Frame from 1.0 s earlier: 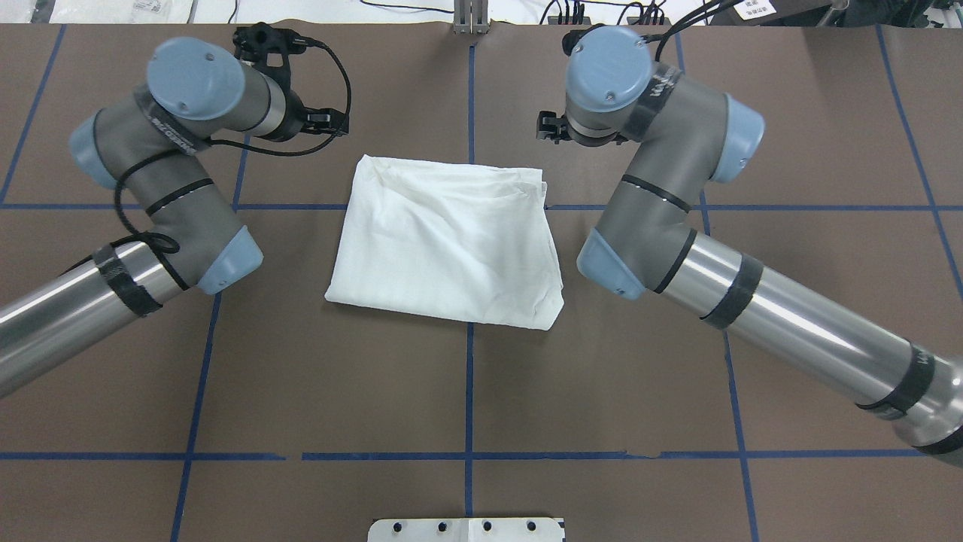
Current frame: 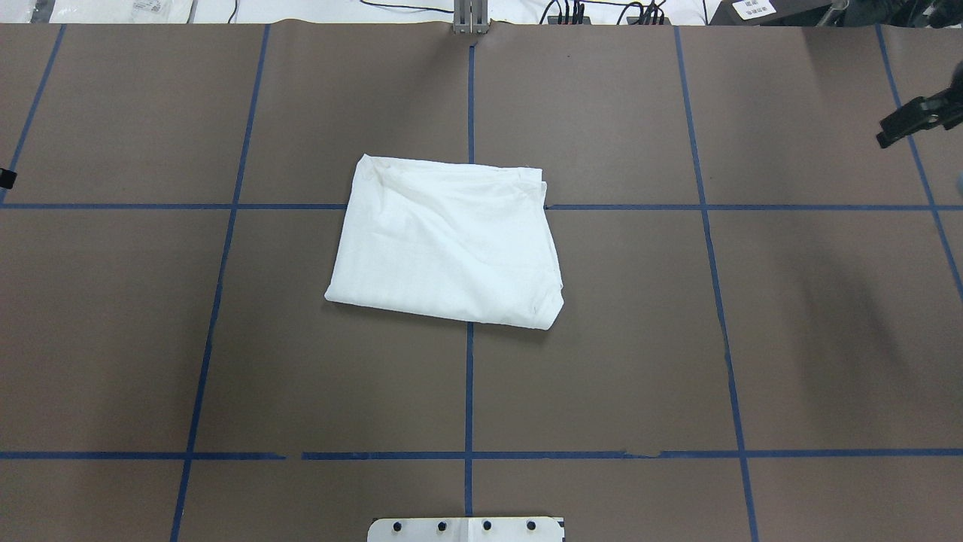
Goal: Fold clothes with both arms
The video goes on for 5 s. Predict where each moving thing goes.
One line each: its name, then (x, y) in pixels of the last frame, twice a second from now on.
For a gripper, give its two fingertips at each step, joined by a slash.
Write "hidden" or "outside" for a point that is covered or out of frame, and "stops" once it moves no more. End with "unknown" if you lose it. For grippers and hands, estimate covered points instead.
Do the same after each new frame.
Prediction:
robot's left gripper: outside/(10, 182) outside outside outside outside outside outside outside outside outside outside
robot's right gripper: (887, 145)/(946, 128) outside outside outside outside outside outside outside outside outside outside

